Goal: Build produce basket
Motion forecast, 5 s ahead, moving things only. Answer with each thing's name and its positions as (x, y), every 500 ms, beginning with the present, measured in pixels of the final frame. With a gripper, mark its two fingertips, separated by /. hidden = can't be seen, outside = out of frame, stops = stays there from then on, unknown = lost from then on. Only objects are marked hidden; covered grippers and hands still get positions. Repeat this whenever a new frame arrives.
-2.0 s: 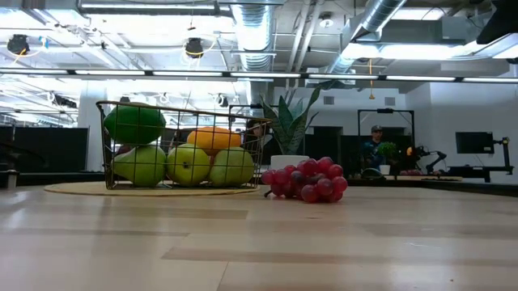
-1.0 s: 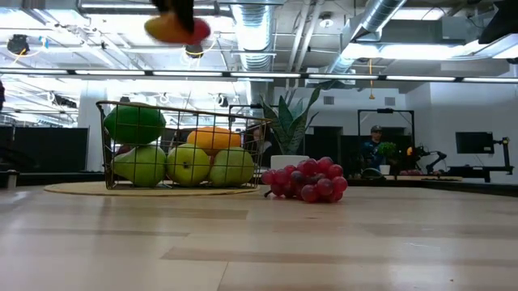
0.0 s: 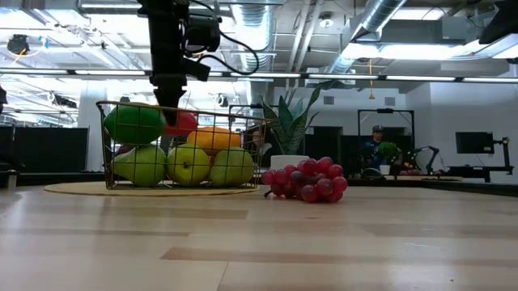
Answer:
red-yellow mango: (166, 120) (166, 122) (163, 129) (161, 135) stops
bunch of red grapes: (306, 180) (306, 180) (306, 180) (306, 180) (306, 180) (306, 180) (307, 180) (308, 180) (319, 162) hidden hidden
robot's left gripper: (171, 120)/(172, 125) (171, 121)/(171, 126) (165, 122)/(164, 126) (191, 103)/(193, 98) (264, 49)/(258, 27) (298, 128)/(290, 125) (301, 183)/(292, 192) (291, 195)/(288, 200) (299, 152)/(303, 143) outside outside
robot's right gripper: (469, 5)/(482, 44) (469, 5)/(482, 44) (469, 5)/(482, 44) (469, 5)/(482, 44) (469, 4)/(482, 44) (471, 3)/(482, 43) (471, 3)/(482, 43) (471, 4)/(483, 44) (471, 4)/(483, 44) (479, 3)/(489, 44) (479, 0)/(487, 42)

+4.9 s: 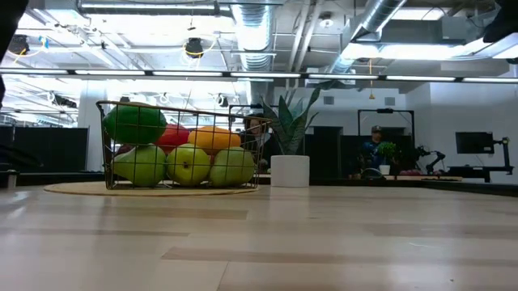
bunch of red grapes: hidden hidden hidden hidden hidden hidden (203, 49) (202, 81) (200, 122) (199, 139) (199, 139)
robot's left gripper: outside outside outside outside outside outside (201, 35)/(208, 31) (201, 107)/(208, 102) (195, 137)/(205, 131) (217, 53)/(232, 29) outside
robot's right gripper: (479, 1)/(487, 43) outside/(486, 42) (478, 0)/(485, 42) (478, 0)/(485, 42) (478, 0)/(486, 42) (478, 4)/(486, 44) (478, 4)/(486, 44) (477, 5)/(486, 45) (478, 3)/(485, 44) outside/(464, 33) outside

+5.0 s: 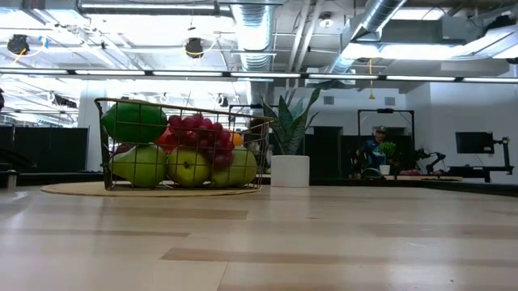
robot's left gripper: outside outside (162, 41)/outside (148, 61)/(136, 23) (143, 87)/(132, 53) (144, 90)/(133, 59) stops
robot's right gripper: outside outside outside (438, 5)/(419, 37) (427, 48)/(413, 74) (421, 55)/(410, 77) stops

